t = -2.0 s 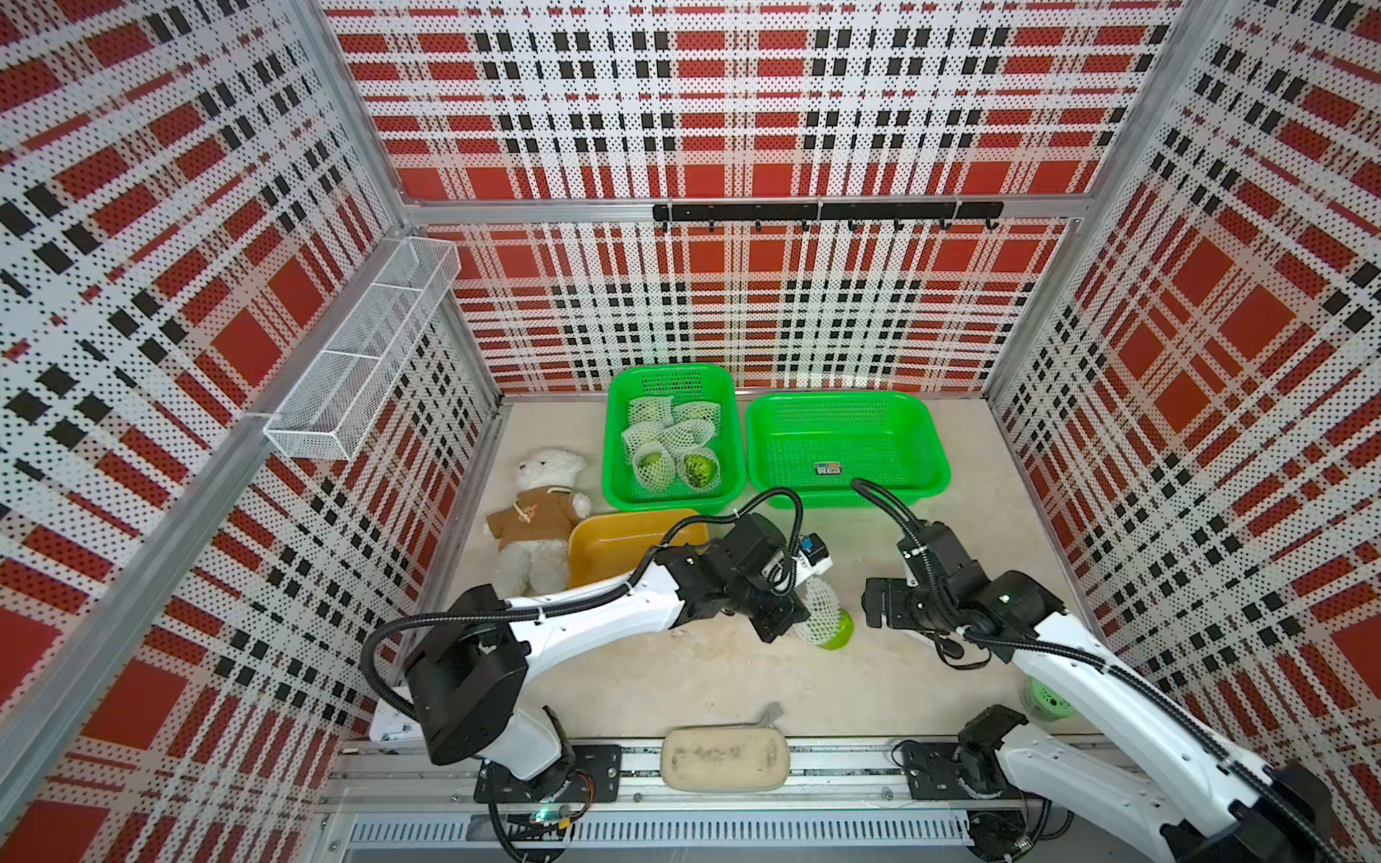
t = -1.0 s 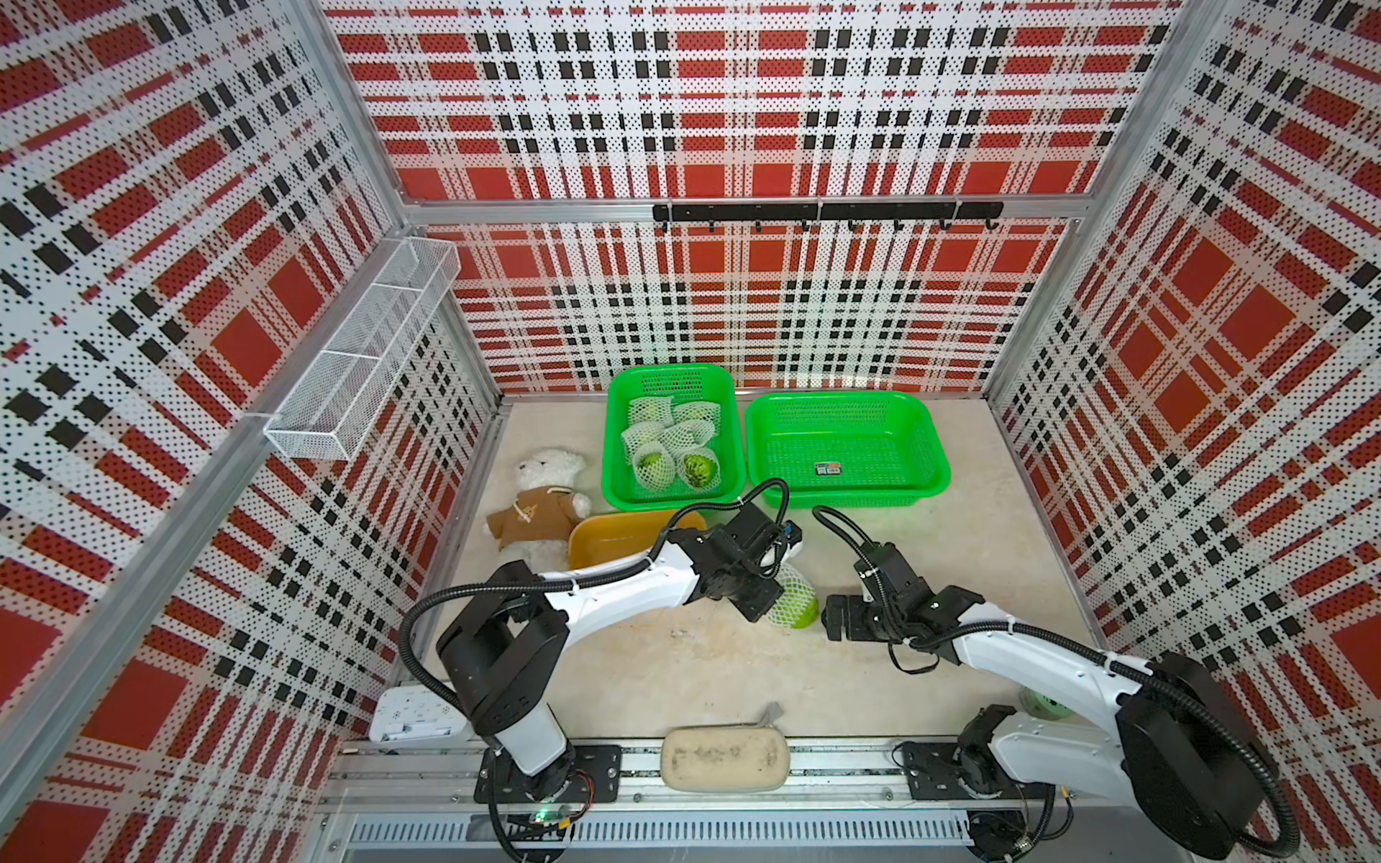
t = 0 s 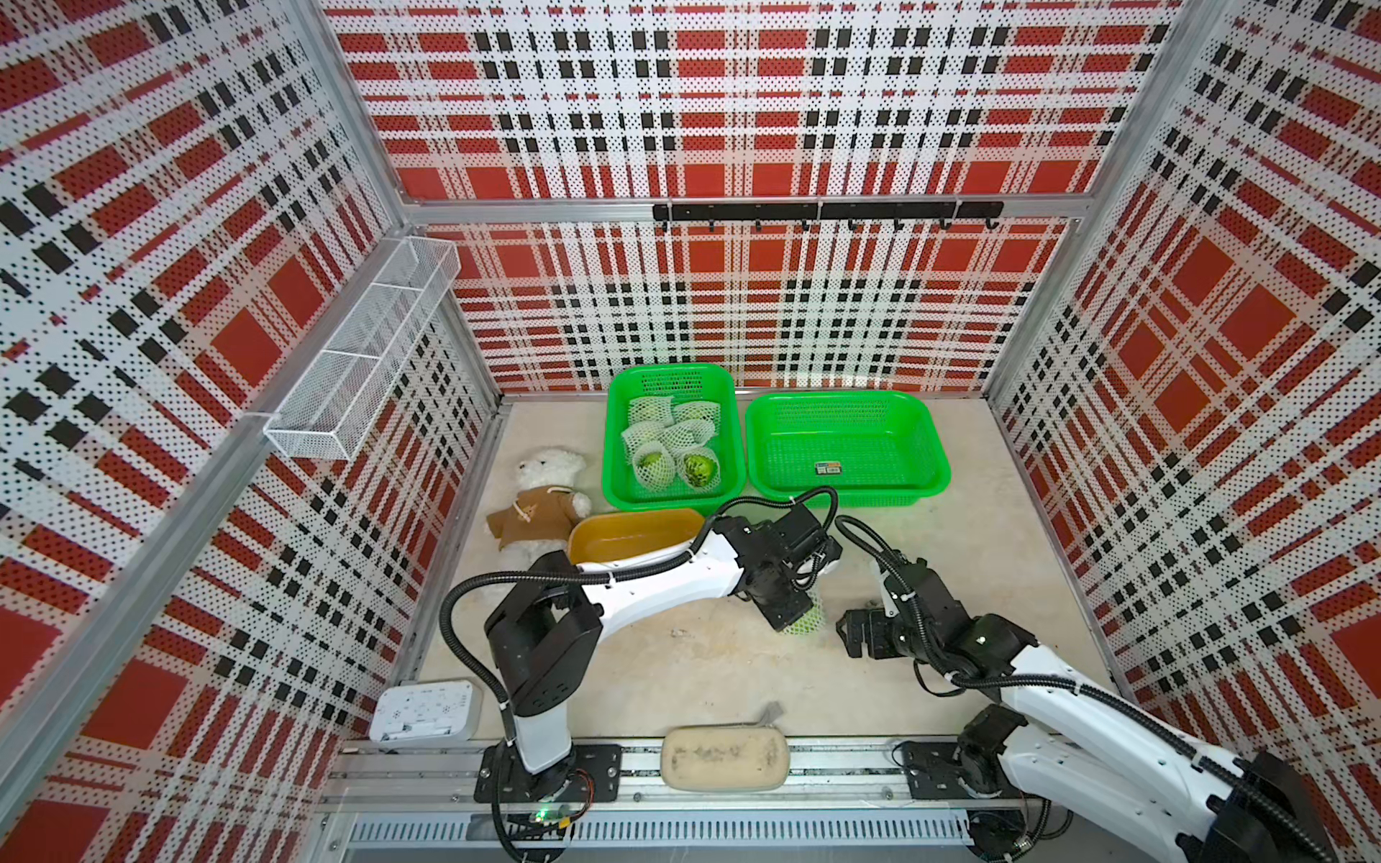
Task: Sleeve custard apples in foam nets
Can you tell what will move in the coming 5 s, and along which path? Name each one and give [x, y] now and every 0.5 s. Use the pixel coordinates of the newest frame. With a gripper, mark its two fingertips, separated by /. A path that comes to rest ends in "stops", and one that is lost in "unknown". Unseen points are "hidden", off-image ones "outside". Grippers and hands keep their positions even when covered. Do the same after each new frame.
green custard apple: [803, 617] [806, 618] [808, 617] [809, 614] [809, 611] [809, 611] [809, 612] [804, 606] [796, 595] [789, 585] [788, 577]
white foam net: [801, 613] [804, 615] [806, 613] [808, 609] [809, 607] [809, 606] [807, 606] [802, 598] [794, 586] [786, 573] [786, 567]
robot's left gripper: [789, 609]/[791, 611] [798, 610]/[800, 612] [788, 607]/[790, 608] [790, 615]/[792, 616] [790, 608]/[792, 610] [792, 607]/[794, 609] [790, 602]/[806, 614] [745, 533]/[782, 551] [717, 524]/[746, 542] stops
robot's right gripper: [838, 627]/[890, 623] [821, 633]/[865, 609] [781, 636]/[820, 596] [788, 633]/[828, 592] [793, 631]/[834, 591] [784, 626]/[818, 592] [791, 619]/[814, 597] [792, 608]/[816, 586] [802, 630]/[831, 619] [775, 593]/[804, 583] [760, 570]/[799, 556]

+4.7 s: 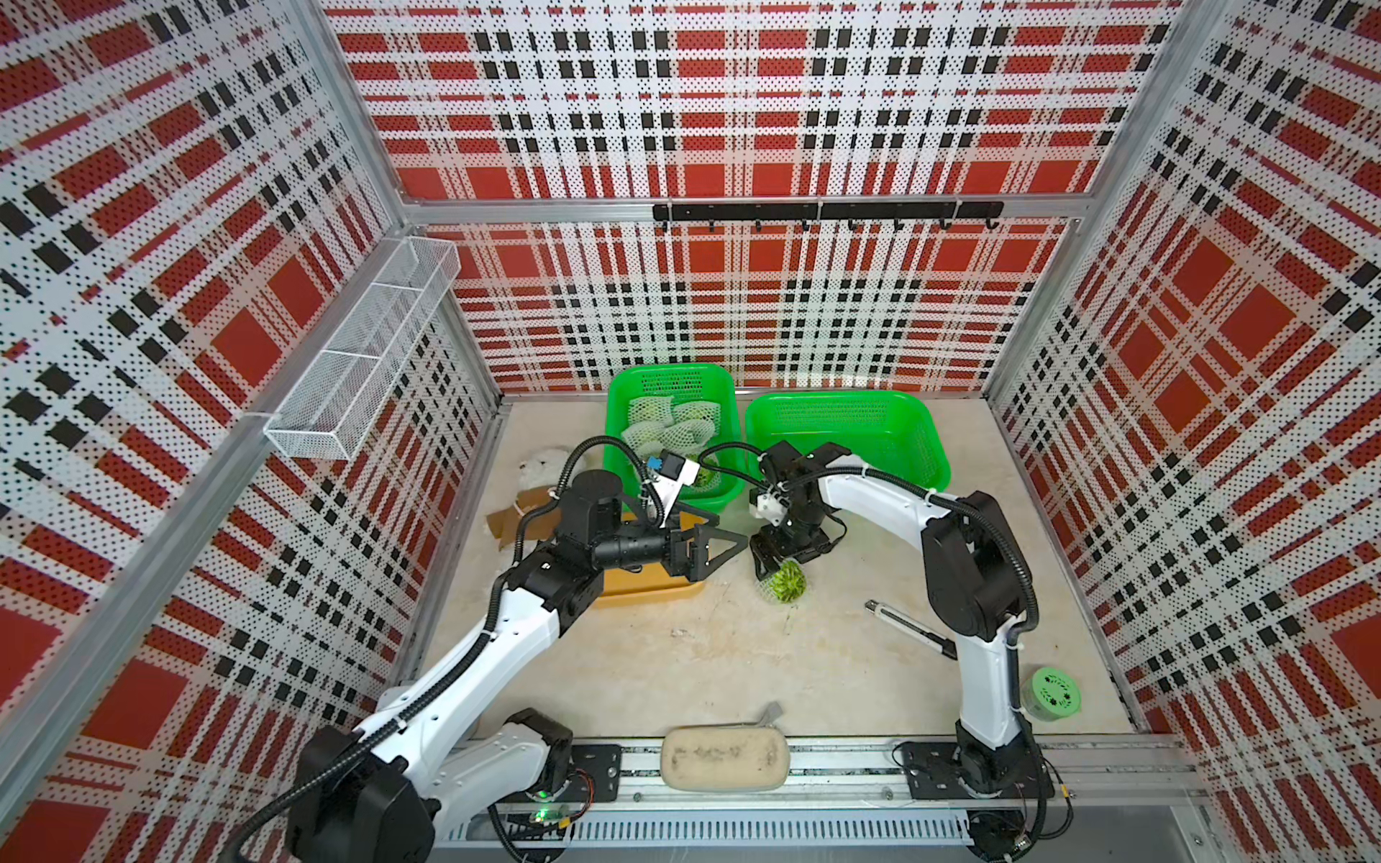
green custard apple: [785, 580] [790, 575] [792, 569] [779, 555] [775, 552] [780, 561] [780, 572] stops
robot's left gripper: [718, 520]/[745, 541] [726, 529]/[754, 548] [727, 535]/[756, 554] [732, 551]/[765, 566] [735, 557]/[772, 568] [707, 538]/[742, 540] [714, 554]/[750, 554] [735, 571]/[777, 570] [746, 567]/[793, 564] [764, 572]/[818, 574] [754, 566]/[804, 575]
robot's right gripper: [760, 577]/[796, 563] [763, 571]/[805, 555] [772, 582]/[806, 566] [772, 569]/[796, 554] [763, 573]/[783, 553] [766, 573]/[787, 553] [772, 603]/[796, 575] [773, 596]/[800, 568] [799, 557]/[835, 540] [827, 553]/[868, 546] [847, 539]/[889, 536]

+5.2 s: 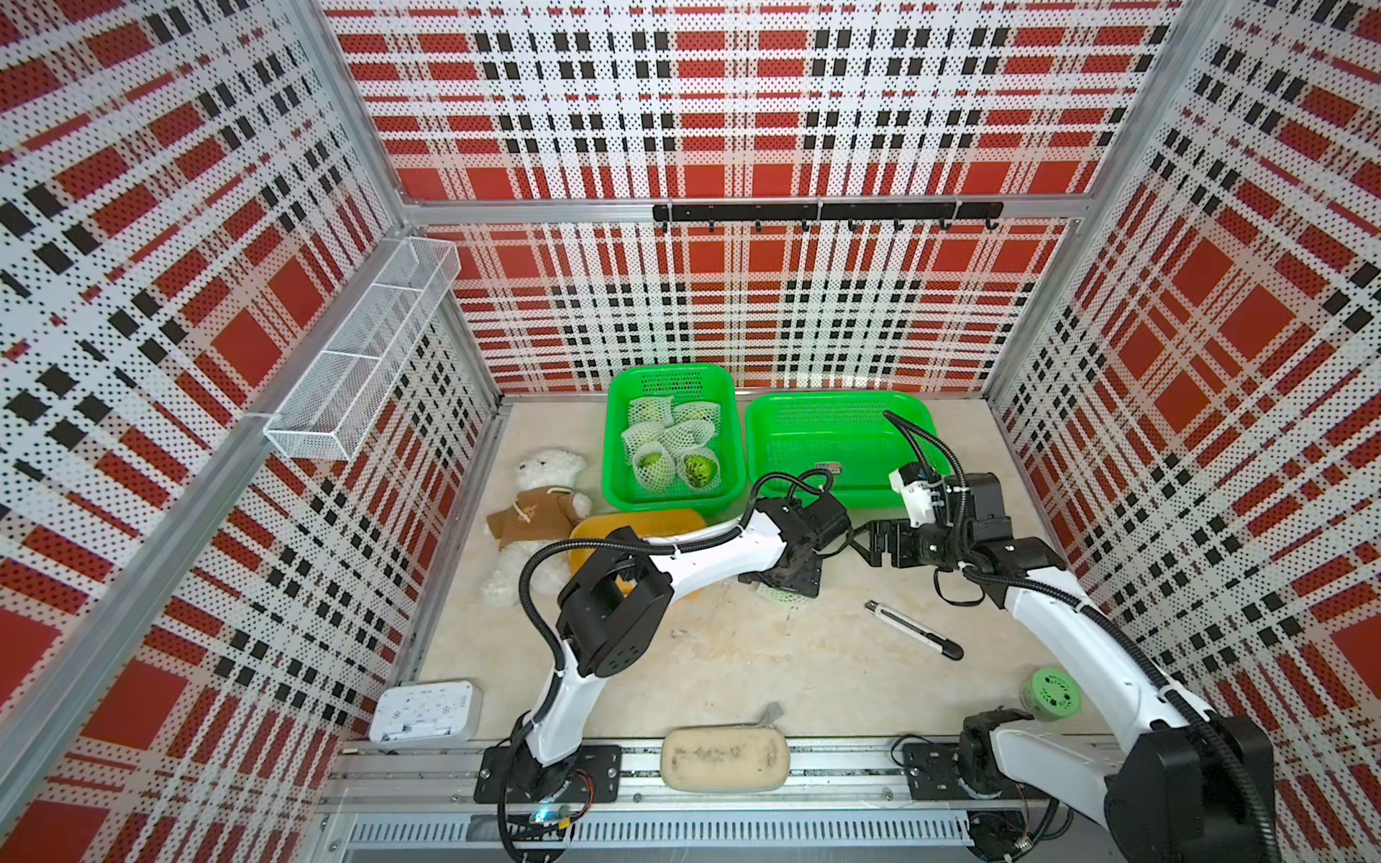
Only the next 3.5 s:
green custard apple: [783, 576] [764, 561] [686, 484] [677, 471] [680, 479] stops
white foam net: [783, 576] [764, 561] [686, 484] [677, 471] [680, 479] stops
robot's left gripper: [756, 573]/[802, 583] [748, 557]/[779, 562] [666, 460]/[697, 458] [672, 458]/[701, 460] [659, 472]/[706, 477] [618, 463]/[673, 468] [593, 520]/[647, 534] [575, 511]/[625, 517]
robot's right gripper: [848, 537]/[889, 534] [844, 537]/[882, 532] [839, 529]/[873, 522] [836, 520]/[869, 514] [824, 522]/[857, 514] [811, 528]/[846, 513] [860, 522]/[911, 507] [894, 518]/[948, 515]

